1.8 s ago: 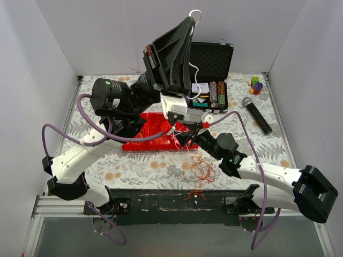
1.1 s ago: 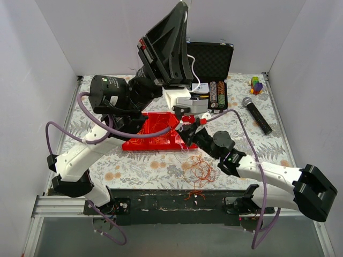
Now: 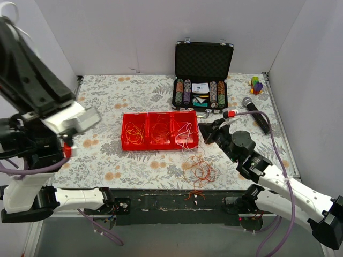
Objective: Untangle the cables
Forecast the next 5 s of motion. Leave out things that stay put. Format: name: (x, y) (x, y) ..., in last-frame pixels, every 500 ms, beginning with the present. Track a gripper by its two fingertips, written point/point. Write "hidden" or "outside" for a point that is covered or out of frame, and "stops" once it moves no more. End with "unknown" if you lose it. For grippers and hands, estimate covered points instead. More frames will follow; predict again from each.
white cable: (35, 54) (99, 73) (131, 79) (135, 92) (145, 110) (169, 116) (182, 118) (185, 122) (184, 128) stops
robot's left gripper: (11, 15)/(15, 15) (117, 45)/(118, 46) (112, 46)/(114, 46) (117, 47)/(119, 48) (130, 48)/(131, 49) (155, 57)/(156, 58) (185, 73)/(186, 74) (182, 76)/(183, 77) (194, 91)/(194, 92) (192, 117)/(193, 118) (191, 108)/(194, 128)
robot's right gripper: (198, 123)/(198, 123) (188, 114)/(188, 114) (189, 111)/(189, 111) (194, 105)/(194, 105) (190, 117)/(190, 117) (182, 121)/(189, 119) (193, 117)/(201, 116) (209, 120)/(218, 120) (214, 121)/(223, 122) (217, 127)/(226, 128) (214, 135)/(224, 136)

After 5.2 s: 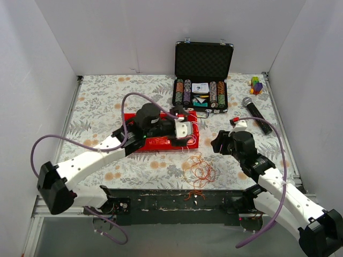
yellow cable: (199, 169) (199, 169) (199, 169) (201, 168) (204, 150) (198, 116) (168, 48) (159, 53) (138, 80) (137, 112) (137, 117)
orange cable: (200, 176) (200, 176) (200, 176) (201, 176) (198, 177) (196, 178) (198, 176) (201, 164) (198, 148) (185, 134) (176, 132)
robot's left gripper: (190, 116)/(192, 138) (184, 162)/(183, 172) (188, 160)/(188, 169) (189, 161)/(189, 162) (201, 136)/(201, 137) (207, 102)/(208, 103) (149, 26)/(150, 28) (122, 18)/(124, 19) (107, 64)/(108, 65) (124, 92)/(125, 92) (131, 107)/(131, 108)
robot's right gripper: (212, 142)/(221, 142) (208, 146)/(217, 145) (207, 148)/(216, 146) (205, 151)/(214, 149) (199, 164)/(208, 160) (199, 167)/(200, 167) (202, 165)/(202, 165) (204, 156)/(204, 156) (202, 135)/(202, 135) (183, 116)/(183, 116) (165, 106)/(165, 106)

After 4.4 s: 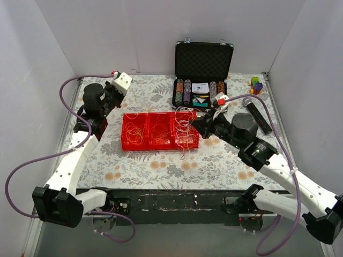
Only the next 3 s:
white cable: (184, 123) (184, 124) (184, 125) (184, 126) (184, 126) (185, 128) (186, 131)
yellow cable: (137, 111) (137, 116) (137, 121) (137, 126) (135, 130) stops
orange cable: (188, 134) (179, 133) (170, 131) (161, 130) (159, 133) stops
robot's left gripper: (123, 87)/(124, 88) (129, 105)/(130, 105) (129, 116)/(130, 117) (115, 111)/(116, 112) (117, 112)/(118, 113) (129, 115)/(134, 119) (128, 93)/(143, 108)
robot's right gripper: (189, 120)/(189, 120) (168, 106)/(168, 106) (158, 102)/(158, 102) (162, 113)/(162, 113) (160, 123)/(160, 123) (158, 129)/(163, 126) (156, 122)/(169, 115)

